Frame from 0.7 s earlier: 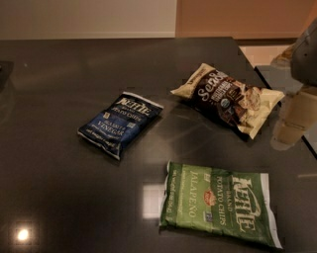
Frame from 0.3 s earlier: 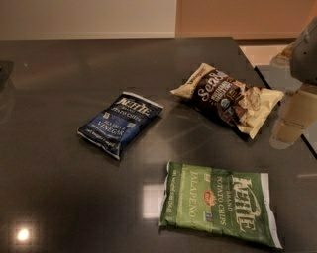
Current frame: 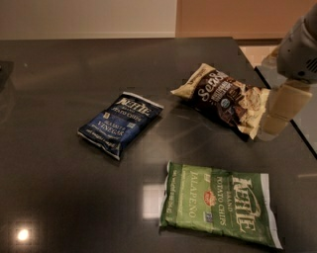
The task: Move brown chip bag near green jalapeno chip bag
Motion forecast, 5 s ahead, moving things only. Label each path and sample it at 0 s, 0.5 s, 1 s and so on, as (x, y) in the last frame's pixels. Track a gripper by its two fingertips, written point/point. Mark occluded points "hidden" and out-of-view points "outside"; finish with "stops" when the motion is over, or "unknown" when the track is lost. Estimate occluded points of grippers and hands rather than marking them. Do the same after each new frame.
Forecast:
brown chip bag: (228, 99) (228, 99) (228, 99) (228, 99) (228, 99) (228, 99) (229, 97) (227, 96) (225, 98) (225, 103) (229, 118)
brown paper bag: hidden hidden hidden hidden (1, 62) (15, 39) (18, 27) (11, 15) hidden hidden hidden
robot gripper: (265, 137)/(264, 64) (246, 125)/(252, 65) (236, 119)/(244, 69) (231, 116)/(240, 75) (226, 113)/(235, 80) (227, 105)/(233, 88) (230, 99)/(233, 88) (232, 95)/(235, 86) (232, 97)/(235, 86) (234, 101)/(237, 88) (235, 109)/(239, 84)

